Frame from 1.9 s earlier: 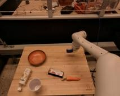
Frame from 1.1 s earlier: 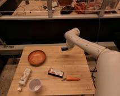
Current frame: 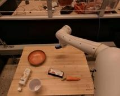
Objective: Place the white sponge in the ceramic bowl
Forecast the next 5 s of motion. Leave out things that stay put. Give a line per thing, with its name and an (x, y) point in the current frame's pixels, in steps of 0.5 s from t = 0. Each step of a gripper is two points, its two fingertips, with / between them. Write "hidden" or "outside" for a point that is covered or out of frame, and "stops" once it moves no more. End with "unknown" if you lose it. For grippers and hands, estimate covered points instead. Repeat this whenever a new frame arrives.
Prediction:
blue-grey sponge with dark side: (60, 47) (56, 47) (53, 47) (51, 47) (48, 47) (47, 48) (45, 48) (43, 49) (42, 50) (41, 50) (40, 51)
robot's right gripper: (64, 47)/(63, 47) (61, 47)/(61, 47) (58, 47)/(58, 46) (56, 47)/(56, 46) (54, 47)/(54, 47) (52, 48)/(52, 47) (51, 49)/(50, 48) (49, 49)/(48, 49) (47, 50)/(47, 49) (45, 50)/(45, 50) (44, 51)/(44, 50)

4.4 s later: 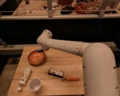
blue-grey sponge with dark side: (41, 50) (40, 51) (39, 51) (39, 52) (39, 52) (38, 53) stops
robot's right gripper: (46, 50)/(46, 50) (45, 51)/(45, 50) (44, 51)/(44, 51) (44, 52)/(44, 51) (44, 52)/(43, 51) (43, 52)/(43, 52) (43, 52)/(43, 52) stops

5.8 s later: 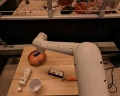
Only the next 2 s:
blue-grey sponge with dark side: (38, 54) (38, 54) (37, 54) (39, 56) (40, 58)
robot's right gripper: (42, 53)/(42, 52) (43, 54)/(41, 51) (43, 55)/(40, 51) (44, 55)/(39, 50) (44, 55)/(39, 50)

